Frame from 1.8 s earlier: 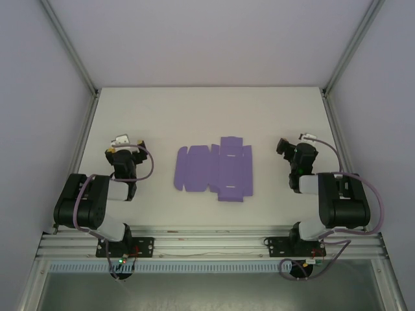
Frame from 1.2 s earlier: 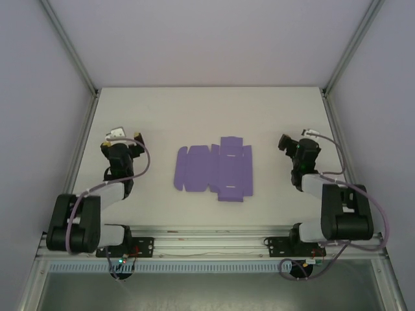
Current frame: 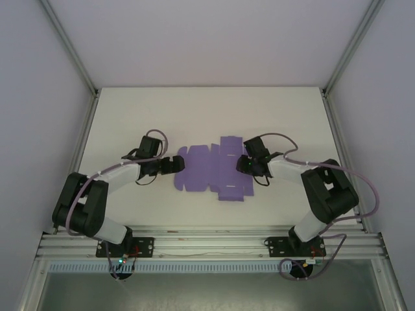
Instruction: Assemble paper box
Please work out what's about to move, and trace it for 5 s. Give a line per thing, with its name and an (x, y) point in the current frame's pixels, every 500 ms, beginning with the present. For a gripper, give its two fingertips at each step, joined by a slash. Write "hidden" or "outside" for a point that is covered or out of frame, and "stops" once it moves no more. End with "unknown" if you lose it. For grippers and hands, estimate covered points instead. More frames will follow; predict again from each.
purple paper box: (215, 169) (217, 165) (216, 162) (215, 162) (214, 153) (219, 139) (219, 133) (219, 131) (216, 150) (213, 165) (206, 170)
robot's left gripper: (165, 167)/(183, 164) (176, 165)/(189, 162) (187, 159)/(194, 156) (187, 155)/(191, 153) (189, 147)/(189, 147) (189, 136)/(189, 136) (184, 132)/(184, 133) (178, 129)/(181, 132) (151, 158)/(169, 154) (150, 157)/(170, 152) (172, 133)/(188, 130)
robot's right gripper: (237, 167)/(244, 167) (237, 163)/(243, 164) (236, 163)/(242, 163) (236, 163)/(242, 163) (237, 159)/(252, 159) (252, 150)/(268, 147) (250, 148)/(255, 144) (253, 147)/(253, 147) (247, 160)/(247, 160) (234, 150)/(234, 150) (221, 147)/(221, 146)

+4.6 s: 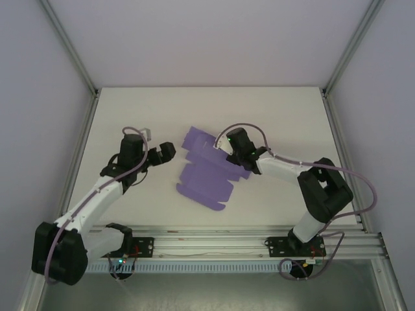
purple paper box: (212, 168) (204, 170) (204, 170) (204, 169) (204, 168) (206, 166) (206, 167) (209, 169) (207, 169) (204, 169) (204, 167)
robot's left gripper: (154, 152)/(173, 147) (179, 131)/(193, 128) (192, 137)/(201, 135) (203, 136)/(208, 134) (195, 140)/(207, 137) (153, 162)/(172, 157) (158, 159)/(176, 156) (169, 159)/(184, 159) (167, 156)/(180, 157) (170, 155)/(179, 157) (179, 153)/(180, 153)
robot's right gripper: (230, 146)/(230, 146) (221, 145)/(221, 144) (222, 144)/(222, 144) (221, 143)/(221, 143) (221, 144)/(221, 144) (223, 143)/(223, 143) (223, 144)/(223, 144) (225, 144)/(225, 144) (225, 144)/(225, 144) (222, 151)/(222, 151) (224, 148)/(224, 148)

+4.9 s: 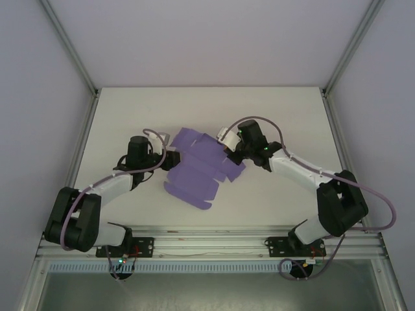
purple paper box: (202, 167) (207, 167) (210, 168) (209, 167) (209, 167) (211, 166) (212, 165) (214, 164) (214, 165) (213, 162) (212, 158)
robot's left gripper: (177, 152)/(182, 154) (182, 155)/(182, 155) (193, 155)/(193, 155) (201, 159)/(207, 164) (180, 148)/(200, 156) (146, 150)/(167, 144) (149, 149)/(168, 143) (173, 144)/(185, 144) (184, 151)/(193, 152) (173, 167)/(186, 167) (186, 164)/(187, 164)
robot's right gripper: (223, 147)/(223, 147) (227, 144)/(227, 144) (230, 145)/(230, 145) (227, 147)/(227, 147) (228, 144)/(228, 144) (219, 142)/(219, 142) (215, 141)/(215, 140) (215, 140)/(215, 140) (217, 142)/(216, 142) (218, 140)/(218, 140) (221, 138)/(221, 138)

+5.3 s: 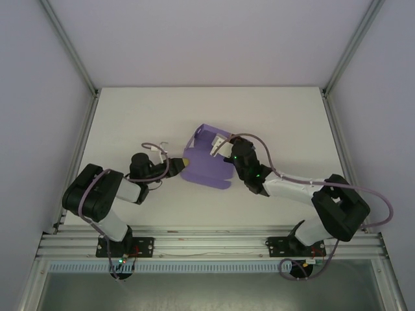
purple paper box: (211, 156) (211, 160) (211, 164) (211, 163) (212, 165) (211, 166) (209, 170) (207, 174) (208, 175) (207, 174) (203, 170)
robot's left gripper: (189, 161)/(189, 161) (174, 155)/(184, 154) (168, 151)/(182, 151) (183, 152)/(195, 155) (185, 152)/(197, 155) (193, 147)/(197, 149) (194, 147)/(195, 147) (197, 152)/(197, 152) (198, 153)/(199, 153) (195, 152)/(199, 154) (194, 151)/(195, 151)
robot's right gripper: (227, 136)/(227, 136) (226, 139)/(226, 138) (219, 142)/(219, 142) (217, 141)/(217, 141) (215, 143)/(215, 143) (215, 145)/(215, 144) (217, 152)/(218, 144) (218, 145)/(233, 126) (200, 148)/(210, 135) (199, 151)/(208, 138) (202, 149)/(215, 136)

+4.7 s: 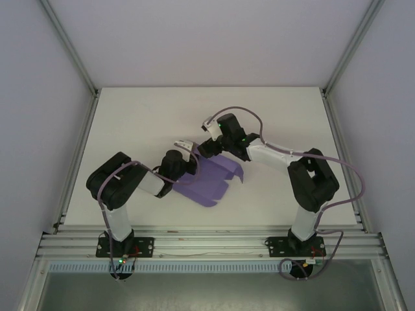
purple paper box: (206, 174) (201, 167) (198, 165) (195, 163) (193, 161) (194, 162) (194, 162) (193, 162) (193, 162) (193, 164) (195, 166)
robot's left gripper: (198, 152)/(198, 152) (185, 147)/(186, 147) (174, 146)/(175, 146) (173, 149)/(174, 149) (172, 150)/(173, 150) (174, 150)/(175, 150) (168, 148)/(169, 148) (170, 149)/(171, 149) (172, 150)/(173, 150) (173, 150)/(174, 150) (177, 149)/(178, 149)
robot's right gripper: (199, 150)/(208, 137) (212, 144)/(232, 131) (228, 148)/(251, 140) (211, 134)/(233, 126) (202, 135)/(224, 127) (206, 135)/(229, 127) (218, 143)/(240, 134) (209, 145)/(230, 136) (202, 147)/(222, 134) (230, 145)/(250, 135) (228, 148)/(236, 139)

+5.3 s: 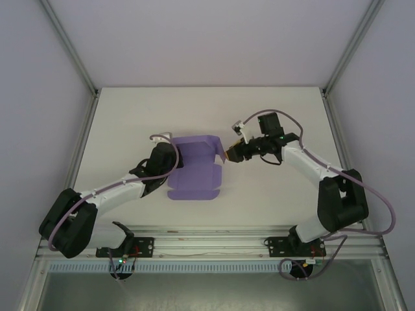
purple paper box: (196, 167) (197, 162) (199, 158) (201, 155) (202, 158) (199, 168) (201, 177) (207, 176) (210, 175) stops
robot's left gripper: (177, 149)/(178, 149) (178, 151)/(179, 151) (177, 150)/(178, 150) (180, 145)/(181, 144) (179, 147)/(180, 147) (194, 140)/(195, 140) (205, 158)/(205, 159) (207, 156)/(208, 157) (209, 149)/(212, 162) (214, 124)/(224, 147) (154, 116)/(179, 119)
robot's right gripper: (223, 155)/(227, 148) (210, 156)/(213, 151) (206, 143)/(209, 141) (211, 130)/(212, 130) (203, 143)/(219, 133) (237, 136)/(262, 130) (251, 151)/(275, 149) (254, 153)/(279, 153) (254, 153)/(278, 152) (252, 155)/(276, 152) (218, 161)/(228, 142)

